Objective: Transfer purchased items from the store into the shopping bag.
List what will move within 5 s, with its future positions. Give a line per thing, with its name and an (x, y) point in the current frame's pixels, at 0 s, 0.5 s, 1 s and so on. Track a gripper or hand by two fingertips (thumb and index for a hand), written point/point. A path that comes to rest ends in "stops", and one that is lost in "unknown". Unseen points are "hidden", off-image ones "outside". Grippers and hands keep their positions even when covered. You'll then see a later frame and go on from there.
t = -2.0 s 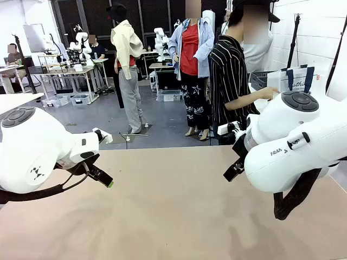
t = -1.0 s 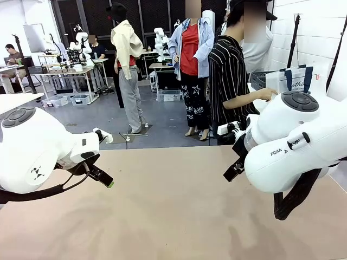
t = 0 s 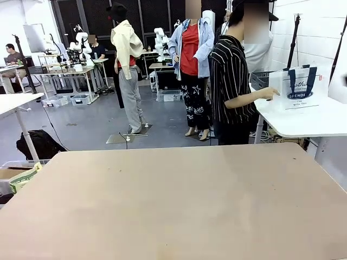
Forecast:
white shopping bag with blue handles: (299, 88) (299, 87) (295, 84) (276, 87) (258, 89) (233, 97) (198, 114) (172, 128) (164, 142) (161, 161) (161, 161)
hand on the left: (275, 91)/(280, 95) (276, 90)/(281, 94) (271, 87)/(277, 90) (249, 91)/(255, 94) (228, 94)/(234, 98) (206, 99)/(212, 103) (183, 107)/(189, 110) (167, 113)/(172, 117) (162, 120)/(166, 125) (161, 131)/(164, 138) (159, 141)/(158, 148)
hand on the right: outside outside outside outside outside (233, 141)/(236, 145) (235, 148)/(237, 153) (236, 152)/(239, 158) outside outside outside
robot's right gripper: outside/(346, 84) outside stops

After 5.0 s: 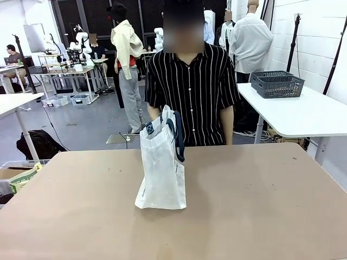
hand on the left: (159, 141)/(158, 148) outside outside outside outside (198, 150)/(196, 156) (243, 123)/(246, 127) (260, 100)/(263, 105) (274, 90)/(278, 93) (276, 82)/(283, 89) (277, 79)/(285, 86)
robot's left gripper: outside outside (16, 123)/outside (37, 117)/(11, 117) (77, 106)/(54, 106) (116, 103)/(96, 103) (144, 101)/(125, 100) (166, 109)/(150, 108) (169, 118)/(154, 117) (165, 124)/(151, 122) (166, 125)/(151, 124)
robot's right gripper: outside outside outside/(328, 98) (311, 99)/(281, 100) (270, 95)/(243, 96) (227, 102)/(201, 103) (205, 105)/(179, 105) (179, 119)/(152, 119) (179, 128)/(153, 128) (181, 130)/(155, 130) (183, 132)/(157, 132)

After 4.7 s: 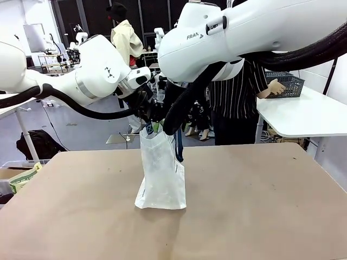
white shopping bag with blue handles: (161, 161) (161, 161) (161, 161) (160, 161) (158, 160) (151, 157) (145, 159) (142, 164) stops
dark grey plastic basket: (279, 87) (277, 86) (274, 86) (270, 86) (267, 85) (261, 85) (252, 90) (241, 98) (236, 110) (237, 122) (233, 133)
brown spiral notebook: hidden hidden hidden hidden hidden hidden hidden hidden (239, 115) (238, 126) (234, 136)
hand on the left: (277, 79)/(286, 88) (277, 79)/(285, 85) (277, 78)/(284, 82) (273, 79)/(280, 82) (262, 78)/(271, 81) (250, 77)/(260, 80) (234, 81)/(245, 85) (219, 89)/(228, 92) (213, 98)/(215, 103) (210, 102)/(211, 108) (206, 111)/(205, 119)
hand on the right: outside outside outside outside outside outside outside outside (240, 90)/(248, 95) (251, 99)/(258, 106) (252, 109)/(259, 119)
robot's left gripper: (166, 125)/(151, 123) (166, 125)/(151, 124) (165, 127)/(152, 125) (162, 128)/(157, 127) (156, 126)/(156, 126) (142, 125)/(141, 125) (126, 126)/(126, 126) (117, 139)/(117, 139) (108, 144)/(107, 144) stops
robot's right gripper: (182, 131)/(156, 131) (184, 133)/(158, 133) (183, 135)/(162, 135) (176, 137)/(169, 137) (173, 138)/(172, 138) (174, 138)/(174, 138) (175, 139)/(174, 139) (173, 141)/(173, 141) (176, 143)/(176, 143) stops

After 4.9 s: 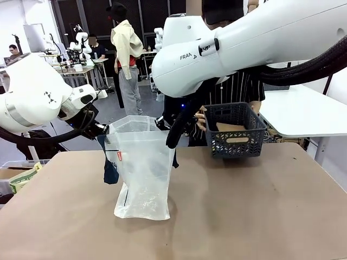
dark grey plastic basket: (234, 131) (233, 145) (232, 159) (232, 165) stops
brown spiral notebook: (234, 133) (233, 147) (232, 160) (232, 165) (232, 165) (232, 165) (232, 165) (233, 165) (236, 162) (222, 121) hidden
yellow and black hand tool: (221, 138) (221, 151) (220, 163) (220, 168) stops
screwdriver with yellow and blue handle: (214, 148) (211, 162) (208, 177) (207, 183) stops
hand on the left: (207, 109)/(205, 116) (204, 121)/(202, 129) (202, 132)/(199, 143) (201, 137)/(197, 148) (201, 137)/(197, 147) (201, 137)/(197, 147) (201, 138)/(198, 150) (222, 140)/(219, 155) (229, 146)/(223, 152) (211, 114)/(207, 121) (153, 80)/(157, 93)
hand on the right: (252, 106)/(259, 116) (251, 118)/(259, 130) (251, 131)/(260, 144) (251, 135)/(263, 151) stops

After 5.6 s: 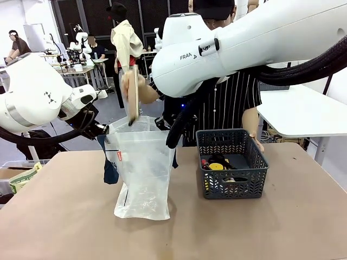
brown spiral notebook: (133, 95) (139, 129) (145, 163) (147, 176) stops
yellow and black hand tool: (220, 168) (220, 168) (220, 168) (220, 168) (220, 168) (214, 157) (204, 138) (194, 119) (165, 95) (137, 91) (135, 134)
hand on the left: (139, 81)/(130, 87) (169, 101)/(161, 107) (199, 120)/(192, 127) (226, 155)/(218, 159) (233, 166)/(224, 172) (226, 155)/(217, 161) (212, 136)/(205, 142) (199, 117)/(193, 123) (167, 88)/(165, 97) (139, 79)/(138, 89) (140, 117)/(133, 125)

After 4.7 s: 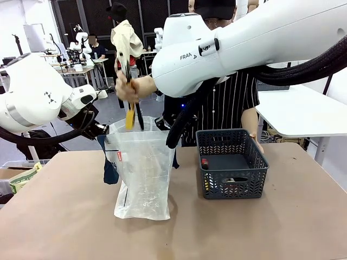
yellow and black hand tool: (130, 95) (138, 160) (137, 187) stops
screwdriver with yellow and blue handle: (207, 183) (207, 183) (207, 183) (207, 183) (209, 180) (219, 157) (220, 127) (200, 126) (168, 148) (144, 171) (145, 196)
hand on the left: (133, 83)/(130, 93) (145, 139)/(136, 146) (167, 106)/(162, 112) (227, 155)/(217, 168) (223, 174)/(215, 181) (231, 159)/(227, 165) (236, 131)/(232, 138) (215, 126)/(209, 132) (178, 139)/(171, 144) (156, 142)/(148, 147) (183, 114)/(177, 121)

